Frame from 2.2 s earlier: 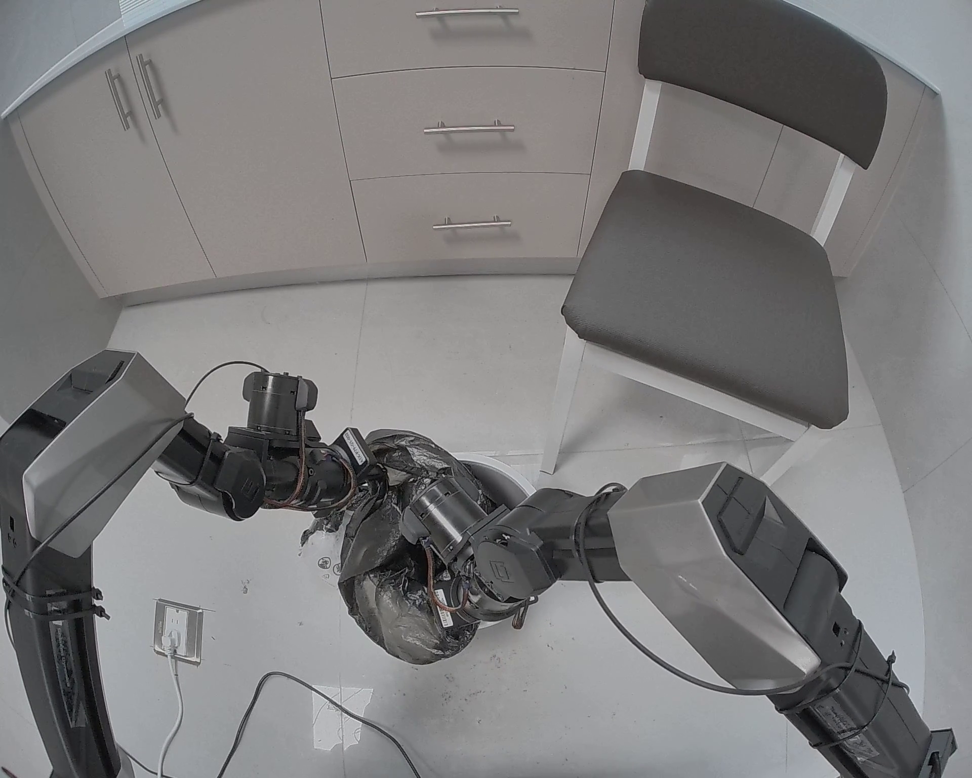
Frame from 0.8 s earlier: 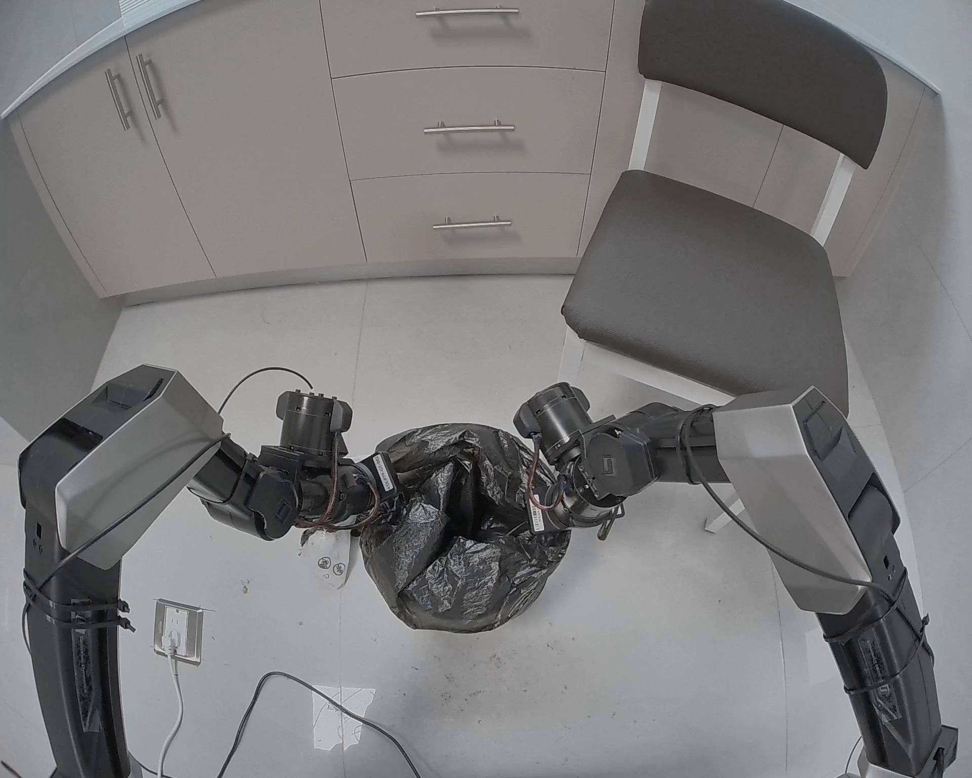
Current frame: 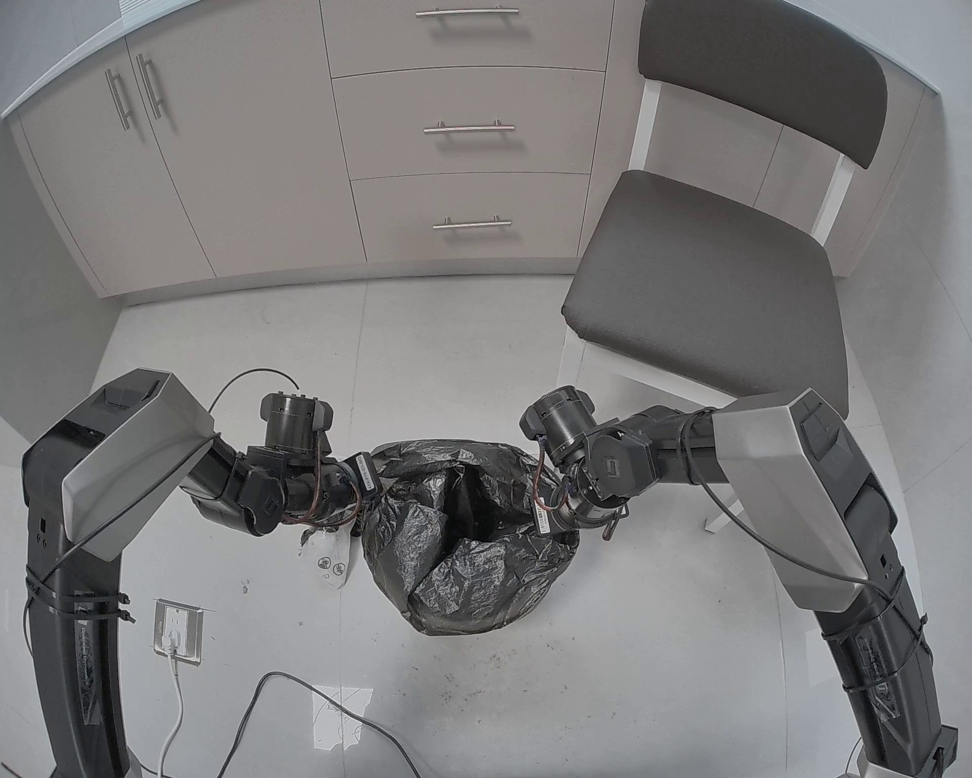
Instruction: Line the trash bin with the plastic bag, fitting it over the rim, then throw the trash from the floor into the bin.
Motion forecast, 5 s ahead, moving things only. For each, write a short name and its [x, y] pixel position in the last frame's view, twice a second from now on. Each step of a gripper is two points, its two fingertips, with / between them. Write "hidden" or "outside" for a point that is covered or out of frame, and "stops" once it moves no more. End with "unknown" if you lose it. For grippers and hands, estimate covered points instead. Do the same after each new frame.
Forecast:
black plastic bin liner: [466, 533] [467, 543] [460, 561] [456, 561] [455, 562] stops
round trash bin: [465, 544] [465, 550] [460, 562] stops
robot's left gripper: [374, 488]/[377, 487] [381, 501]/[383, 500] [360, 506]/[406, 490] [356, 506]/[412, 486] [367, 505]/[424, 482] [370, 507]/[427, 485] [371, 510]/[427, 488] [372, 514]/[428, 493] stops
robot's right gripper: [564, 517]/[567, 516] [565, 520]/[576, 517] [541, 523]/[609, 509] [541, 515]/[610, 502] [510, 510]/[583, 495] [531, 513]/[602, 499] [558, 520]/[626, 506] [565, 536]/[630, 524] [576, 531]/[644, 516] [554, 556]/[626, 538] [552, 592]/[623, 572]

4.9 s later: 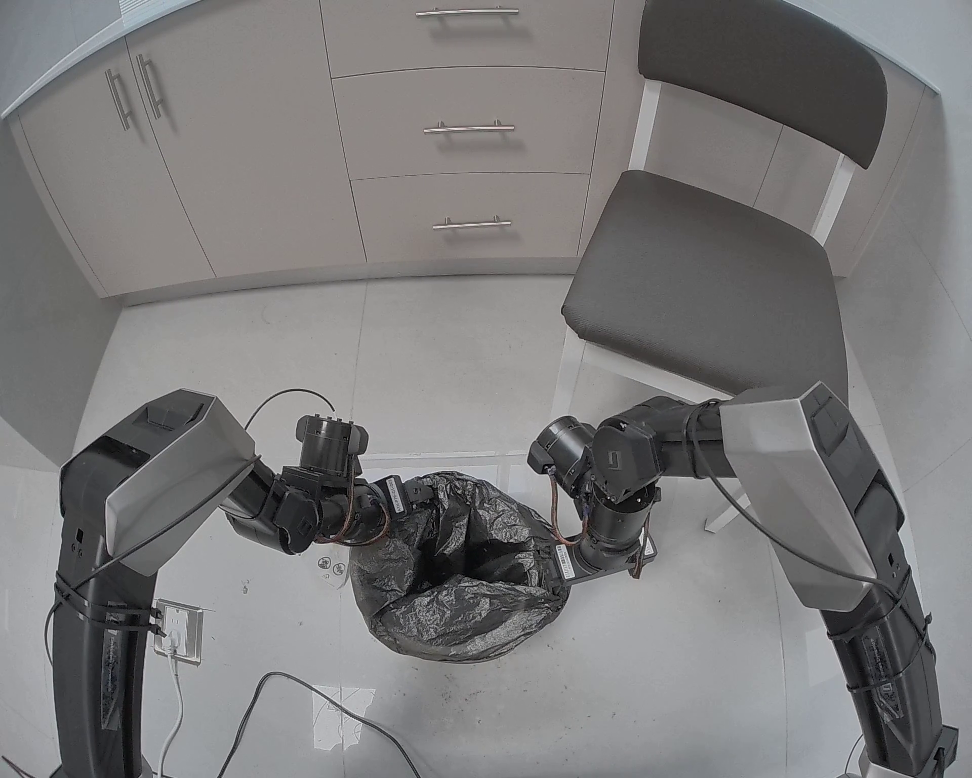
robot's left gripper: [374, 518]/[430, 496] [374, 517]/[430, 495] [374, 512]/[430, 489] [375, 511]/[431, 488] [383, 512]/[439, 490] [401, 517]/[458, 493] [400, 518]/[458, 495] [379, 523]/[439, 515] [372, 521]/[433, 516] [369, 530]/[430, 532] [358, 536]/[418, 539]
robot's right gripper: [556, 589]/[628, 569] [549, 607]/[618, 586] [568, 596]/[634, 580] [512, 557]/[587, 540] [467, 537]/[538, 516] [478, 540]/[543, 514] [516, 537]/[578, 514] [519, 525]/[583, 503] stops

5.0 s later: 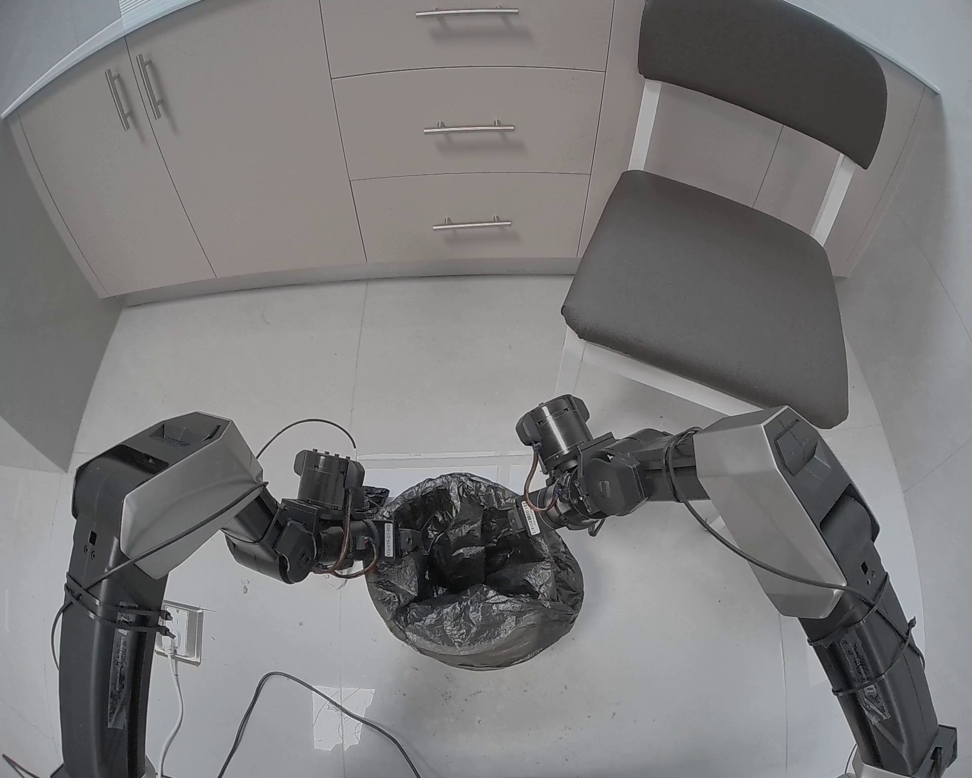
robot's left gripper: [358, 536]/[418, 539] [353, 533]/[414, 535] [366, 533]/[428, 533] [373, 540]/[435, 543] [371, 546]/[433, 554] [372, 545]/[434, 553] [372, 545]/[434, 553] [371, 542]/[433, 549] [372, 539]/[434, 545] [376, 537]/[438, 534] [381, 476]/[441, 455]
robot's right gripper: [516, 519]/[580, 496] [517, 520]/[581, 498] [493, 534]/[558, 508] [494, 529]/[558, 504] [499, 510]/[564, 487] [504, 548]/[569, 517] [459, 592]/[530, 552] [432, 589]/[500, 553] [448, 600]/[512, 562] [452, 620]/[513, 581] [454, 633]/[513, 594]

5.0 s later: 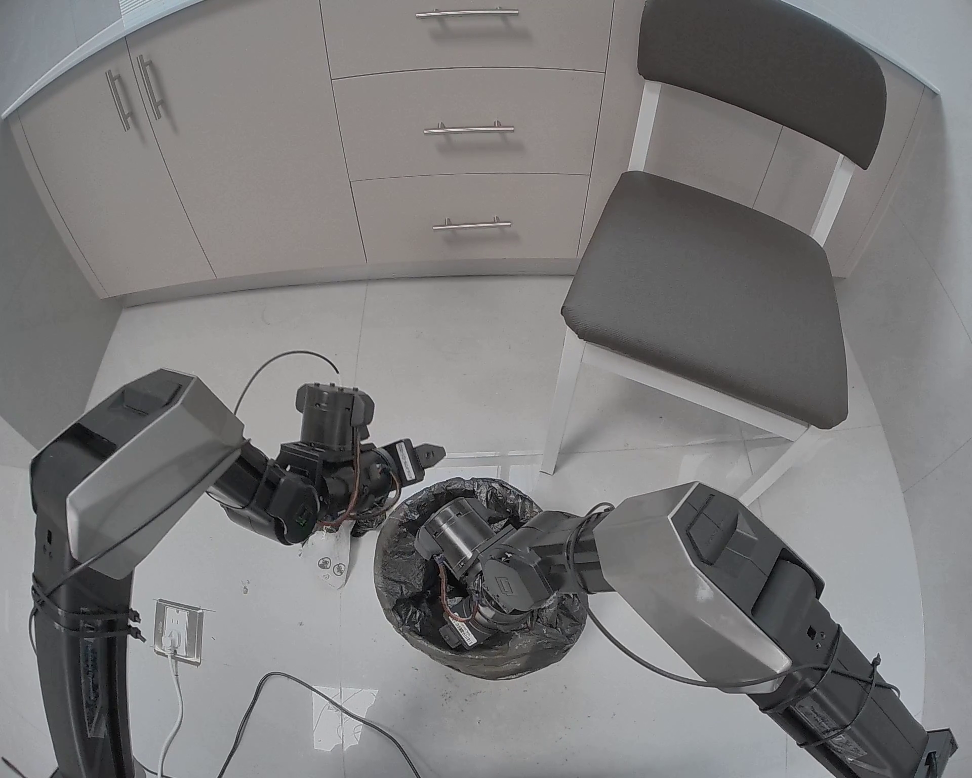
crumpled black and white plastic trash: [340, 532] [340, 532] [340, 532] [340, 532] [321, 545] [306, 562] [312, 563] [325, 553] stops
robot's left gripper: [381, 476]/[441, 455] [332, 445]/[393, 420] [282, 458]/[341, 441] [288, 418]/[344, 411] [309, 532]/[361, 531] [307, 613]/[359, 616] [300, 612]/[352, 621] [289, 586]/[341, 593] [285, 575]/[337, 580] [288, 583]/[333, 588] [307, 586]/[311, 586]
robot's right gripper: [454, 633]/[513, 594] [434, 575]/[502, 532] [475, 464]/[556, 425] [517, 429]/[597, 399] [528, 425]/[606, 403] [533, 416]/[609, 396] [534, 411]/[611, 391] [538, 404]/[614, 386] stops

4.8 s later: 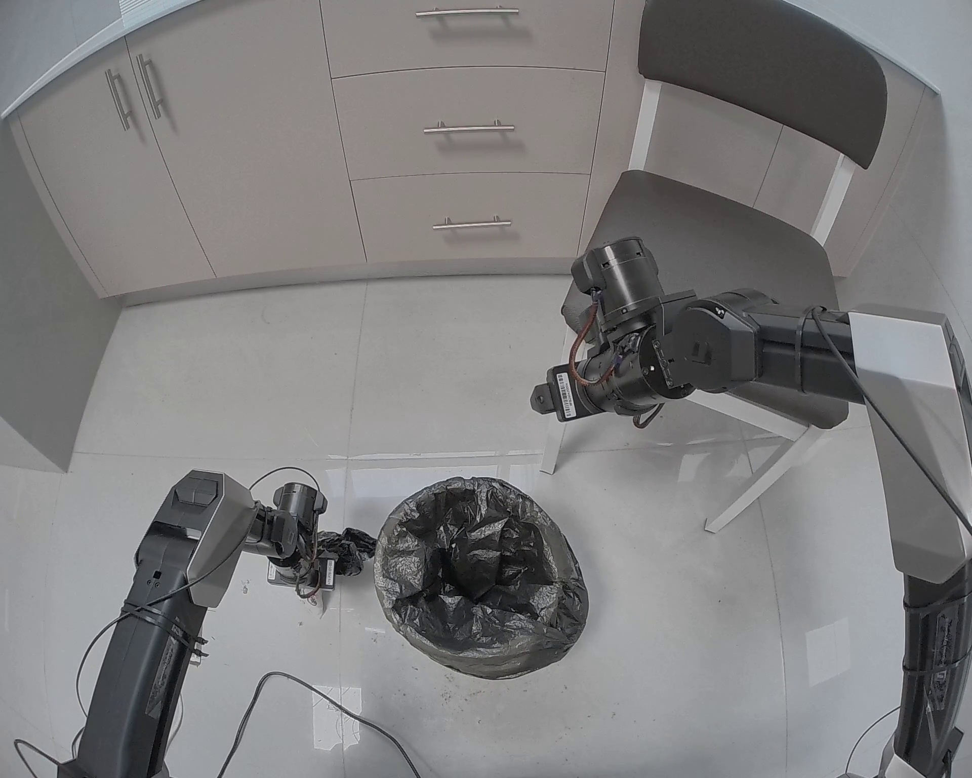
crumpled black and white plastic trash: [330, 562] [322, 556] [337, 528] [369, 508] [442, 511] [467, 518] [466, 548] [455, 574] stops
robot's left gripper: [309, 585]/[314, 585] [304, 591]/[308, 590] [306, 552]/[311, 550] [354, 560]/[361, 558] [422, 554]/[428, 551] [444, 561]/[450, 559] [428, 578]/[469, 566] [384, 574]/[467, 552] [286, 503]/[380, 497] [241, 475]/[339, 466] [230, 478]/[330, 468]
robot's right gripper: [537, 400]/[614, 382] [537, 402]/[615, 383] [581, 396]/[664, 372] [617, 362]/[706, 338] [624, 312]/[719, 302] [620, 303]/[718, 296] [620, 302]/[718, 294] [613, 316]/[710, 306] [484, 468]/[580, 430] [446, 497]/[449, 495] [431, 484]/[433, 482]

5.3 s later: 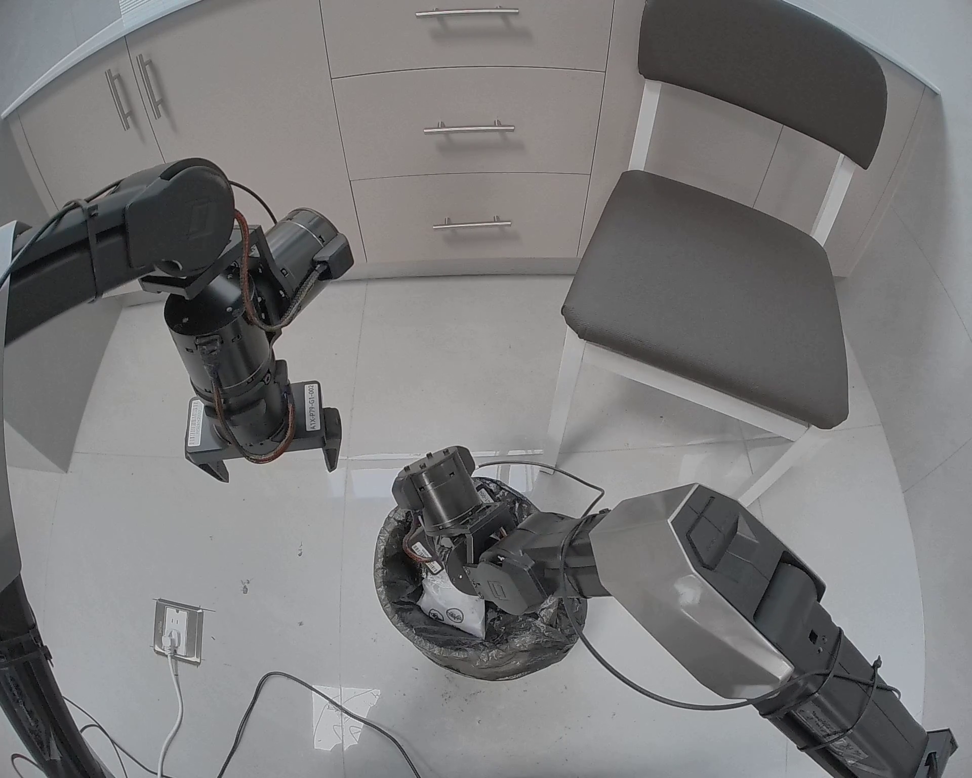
robot's left gripper: [230, 480]/[330, 469] [231, 484]/[329, 472] [219, 468]/[318, 454] [47, 455]/[139, 448] outside outside outside outside outside/[9, 644] [13, 642]/[68, 656] [37, 650]/[102, 680]
robot's right gripper: [445, 510]/[447, 508] [461, 542]/[463, 540] [476, 560]/[478, 558] [471, 545]/[473, 543] [460, 501]/[462, 498] [528, 454]/[531, 451] [759, 309]/[763, 305] outside outside outside outside

